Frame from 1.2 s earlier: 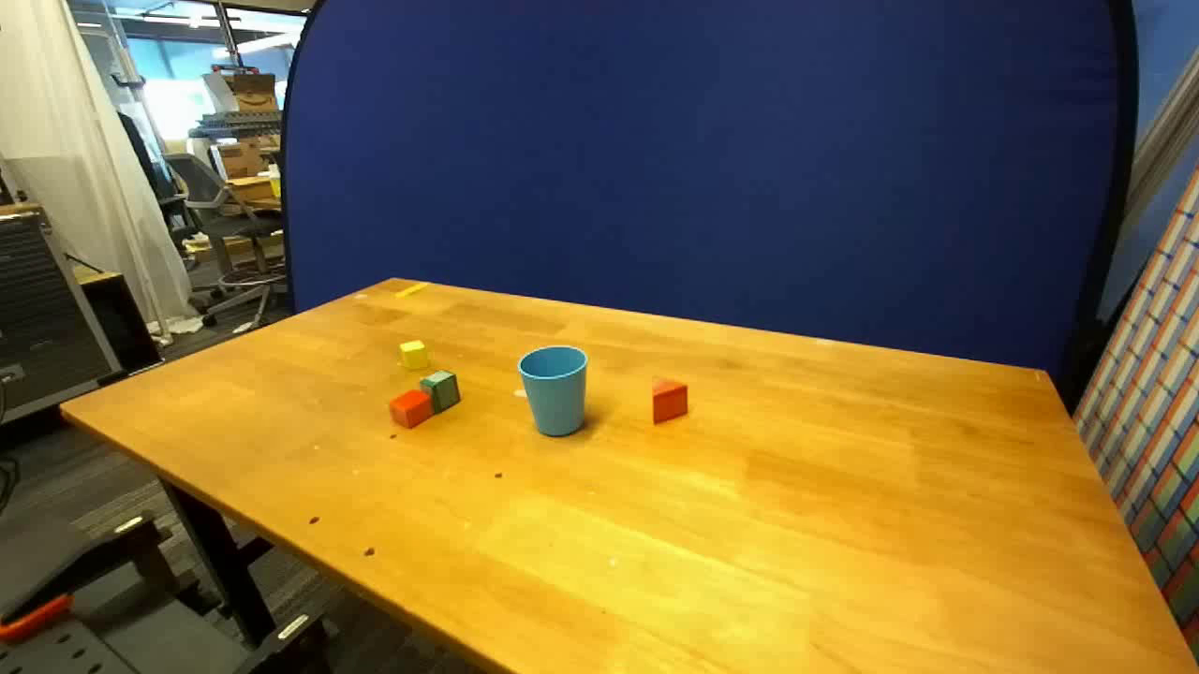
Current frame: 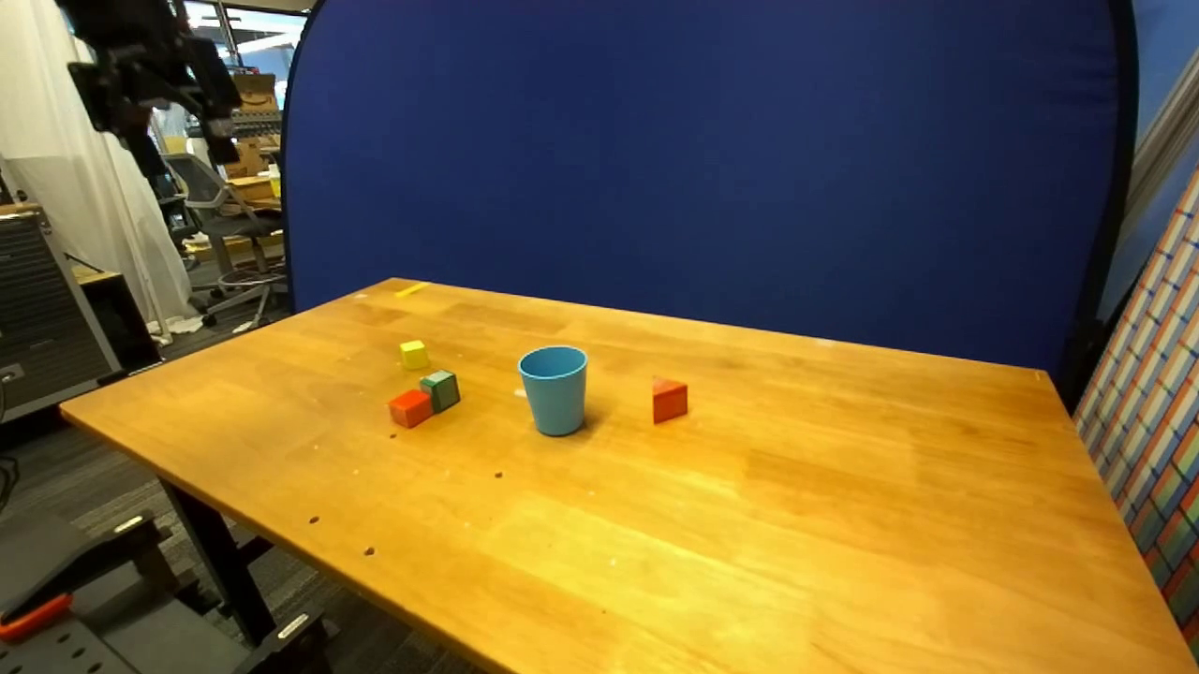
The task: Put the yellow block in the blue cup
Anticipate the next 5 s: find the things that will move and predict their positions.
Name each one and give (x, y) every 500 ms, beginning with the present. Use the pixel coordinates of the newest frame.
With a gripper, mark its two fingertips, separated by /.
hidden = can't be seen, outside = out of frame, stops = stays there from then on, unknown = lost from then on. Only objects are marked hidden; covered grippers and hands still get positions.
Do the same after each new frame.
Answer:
yellow block: (414, 354) (414, 354) (414, 354) (414, 354) (414, 354) (414, 349) (425, 314) (464, 267) (510, 287) (536, 325) (549, 382)
gripper: (232, 164)/(165, 176) (310, 285)/(248, 285) (363, 335)/(306, 331) (401, 351)/(348, 348) (435, 355)/(385, 354) (434, 360)/(408, 361) (440, 312)/(416, 316) (489, 266)/(467, 274) (538, 295)/(516, 302) (561, 304)/(532, 312) (558, 302)/(514, 313)

